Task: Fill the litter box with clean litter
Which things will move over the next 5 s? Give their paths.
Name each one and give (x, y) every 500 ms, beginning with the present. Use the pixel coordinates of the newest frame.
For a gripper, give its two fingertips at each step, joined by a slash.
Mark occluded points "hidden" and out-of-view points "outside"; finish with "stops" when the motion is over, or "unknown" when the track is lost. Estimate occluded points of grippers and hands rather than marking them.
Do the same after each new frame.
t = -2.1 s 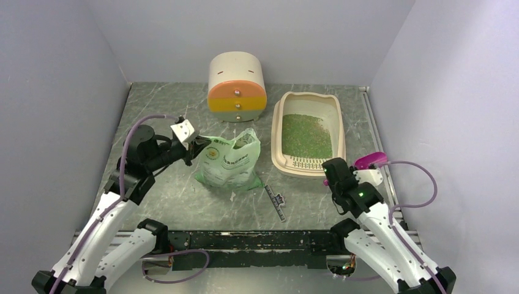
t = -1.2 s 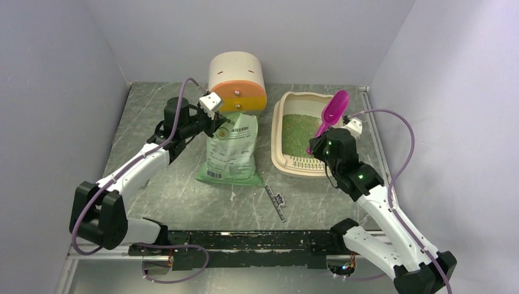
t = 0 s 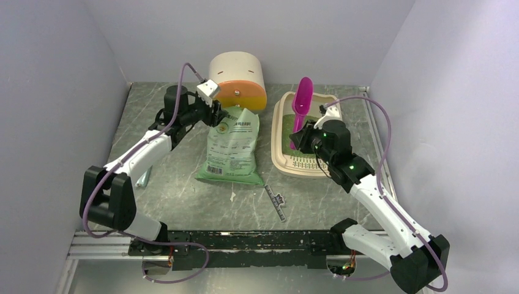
magenta plastic scoop: (301, 106) (259, 126) (241, 138) (240, 143) (240, 144) (239, 141) (237, 138) stops
robot's left gripper: (220, 105)/(228, 113) (210, 93)/(224, 106) (210, 115)/(221, 126) (217, 129)/(223, 135) (223, 134)/(224, 135) (214, 135)/(214, 135) (212, 135)/(212, 135) (214, 134)/(214, 134) stops
robot's right gripper: (292, 135)/(297, 135) (272, 148)/(276, 145) (263, 159)/(266, 155) (265, 157)/(267, 152) (264, 156)/(266, 151) (269, 134)/(293, 118) (280, 131)/(287, 133) (259, 136)/(260, 135) (259, 138)/(259, 137) (257, 137)/(256, 136) (255, 138)/(255, 137)

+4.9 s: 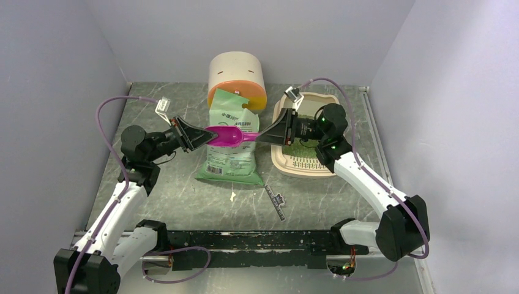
magenta plastic scoop: (238, 136) (237, 135) (247, 128) (279, 114) (287, 112) (288, 114) (287, 116) (285, 115) (285, 118) stops
robot's left gripper: (217, 134)/(217, 134) (218, 132)/(218, 133) (211, 123)/(220, 126) (208, 106)/(223, 113) (209, 108)/(221, 112) (218, 111)/(226, 114) (225, 113)/(225, 113) (220, 121)/(220, 122) (210, 109)/(222, 121) (217, 107)/(228, 113) (233, 115)/(233, 115)
robot's right gripper: (255, 138)/(255, 137) (255, 136)/(255, 136) (262, 128)/(264, 128) (291, 114)/(295, 115) (294, 117)/(299, 118) (293, 118)/(297, 119) (291, 120)/(296, 120) (289, 117)/(294, 117) (292, 121)/(297, 121) stops

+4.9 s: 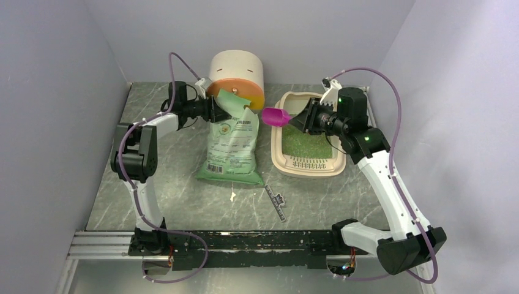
magenta plastic scoop: (284, 119) (285, 122) (285, 123) (285, 123) (285, 123) (285, 122) (281, 118) (277, 114) (270, 108) (263, 102) (277, 100)
robot's left gripper: (228, 114)/(232, 117) (232, 119)/(232, 120) (229, 127)/(229, 127) (234, 108)/(236, 114) (240, 119)/(240, 119) (235, 129)/(235, 129) (235, 130)/(235, 130) (232, 119)/(232, 120) (233, 119)/(233, 120) (230, 124)/(230, 125) (234, 112)/(236, 115)
robot's right gripper: (290, 121)/(295, 121) (290, 124)/(295, 124) (292, 125)/(297, 125) (291, 125)/(295, 125) (291, 125)/(295, 125) (292, 125)/(297, 125) (291, 126)/(296, 126) (281, 115)/(286, 115) (261, 123)/(265, 122) (266, 108)/(271, 106) (278, 109)/(283, 107)

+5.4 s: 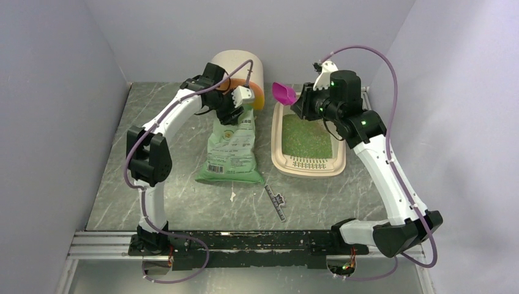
green litter bag: (231, 149) (231, 152) (233, 165) (235, 177) (235, 177) (235, 178) (234, 180) (235, 182) (235, 181) (236, 177) (238, 170)
magenta plastic scoop: (289, 98) (288, 101) (285, 114) (281, 128) (281, 141) (282, 152) (278, 156) (269, 163) (264, 167) (264, 159) (275, 135)
robot's left gripper: (237, 114)/(239, 124) (240, 133)/(240, 134) (244, 161)/(244, 162) (233, 166)/(234, 167) (226, 166)/(226, 166) (223, 166)/(223, 167) (220, 169)/(221, 169) (219, 171)/(220, 171) (220, 172)/(220, 173) (225, 167)/(225, 167) (248, 149)/(248, 149)
robot's right gripper: (292, 106)/(298, 106) (291, 110)/(297, 109) (290, 117)/(296, 116) (289, 137)/(294, 135) (292, 149)/(296, 147) (294, 159)/(298, 159) (291, 157)/(296, 157) (280, 169)/(285, 170) (269, 172)/(274, 173) (266, 174)/(272, 175) (274, 147)/(279, 148)

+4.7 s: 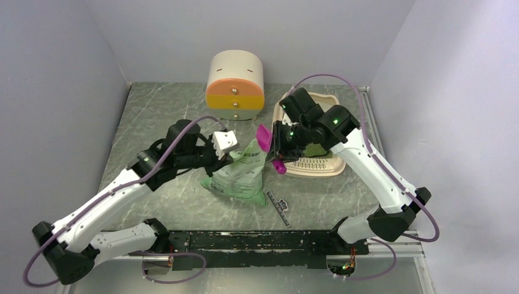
green litter bag: (238, 174) (239, 168) (239, 165) stops
magenta plastic scoop: (268, 145) (279, 127) (283, 116) (274, 124) (266, 132) (258, 138) (250, 142) (249, 136) (249, 132) stops
robot's left gripper: (233, 161)/(234, 161) (249, 139)/(249, 139) (226, 110)/(241, 125) (225, 104)/(239, 117) (236, 106)/(243, 118) (245, 119)/(245, 119) (230, 131)/(231, 132) (228, 126)/(228, 127) (228, 124)/(228, 124) (229, 122)/(229, 122) (232, 121)/(232, 121)
robot's right gripper: (268, 161)/(274, 162) (277, 138)/(282, 139) (283, 131)/(288, 131) (273, 149)/(275, 146) (272, 157)/(273, 154) (271, 158)/(272, 155) (270, 147)/(276, 142) (270, 140)/(271, 137) (270, 139)/(270, 136) (270, 136)/(270, 133) (274, 135)/(275, 130)

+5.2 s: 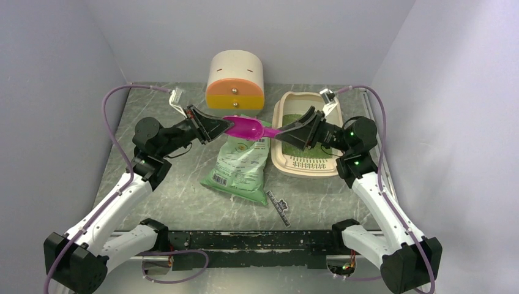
green litter bag: (240, 162) (240, 162) (240, 162) (240, 162) (240, 162) (240, 162) (240, 163) (239, 166) (239, 167) (238, 173) (234, 187)
magenta plastic scoop: (252, 129) (253, 129) (254, 129) (284, 119) (319, 109) (322, 109) (322, 110) (320, 112) (318, 114) (310, 117) (292, 122)
robot's left gripper: (233, 122)/(233, 122) (234, 121)/(235, 122) (235, 120)/(236, 121) (226, 113)/(239, 123) (271, 119)/(277, 136) (265, 126)/(272, 141) (267, 133)/(271, 145) (271, 138)/(272, 145) (265, 144)/(268, 154) (261, 153)/(261, 153) (253, 178)/(253, 179)
robot's right gripper: (276, 134)/(277, 129) (277, 139)/(276, 135) (277, 134)/(277, 132) (291, 111)/(295, 112) (321, 116)/(326, 118) (326, 116)/(331, 118) (323, 118)/(328, 119) (320, 120)/(325, 122) (320, 121)/(324, 123) (316, 122)/(321, 124) (301, 125)/(305, 125)

